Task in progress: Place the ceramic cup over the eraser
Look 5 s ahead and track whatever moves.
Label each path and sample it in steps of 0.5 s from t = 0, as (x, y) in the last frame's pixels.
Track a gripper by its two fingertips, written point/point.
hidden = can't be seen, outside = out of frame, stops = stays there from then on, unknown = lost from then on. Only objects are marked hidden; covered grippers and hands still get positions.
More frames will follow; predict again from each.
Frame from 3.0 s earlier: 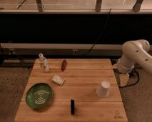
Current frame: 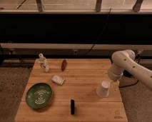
white ceramic cup: (103, 89) (103, 89) (103, 89) (103, 89) (103, 89) (102, 89) (100, 89) (98, 90) (97, 90) (95, 90) (93, 90)
robot's right gripper: (113, 92)/(104, 78) (112, 93)/(102, 79) (111, 94)/(101, 80) (110, 94)/(100, 80) (109, 95)/(99, 81) (107, 93)/(100, 83) (105, 88)/(103, 86) (103, 85)/(102, 85) (102, 85)/(101, 84) (100, 84)/(99, 83) (97, 83)/(96, 82)

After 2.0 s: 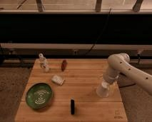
white ceramic cup: (103, 89) (102, 89) (100, 89) (98, 90) (97, 90) (95, 90) (93, 90) (92, 90) (90, 90) (89, 90) (87, 90)
robot's right gripper: (109, 95)/(99, 81) (107, 93)/(100, 83) (105, 88)/(103, 86) (103, 85)/(102, 85) (102, 85)/(101, 84) (100, 84)/(99, 83) (97, 83)/(96, 82) (94, 84)/(93, 83) (92, 86)/(91, 85) (89, 88)/(88, 87) (87, 88)/(86, 88)

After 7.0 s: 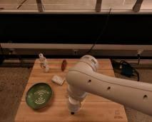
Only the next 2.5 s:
robot's right gripper: (75, 103)/(73, 102) (73, 102)/(72, 102) (73, 103)/(72, 102) (72, 105)/(71, 104) (74, 107)/(68, 103) (80, 109)/(64, 99)

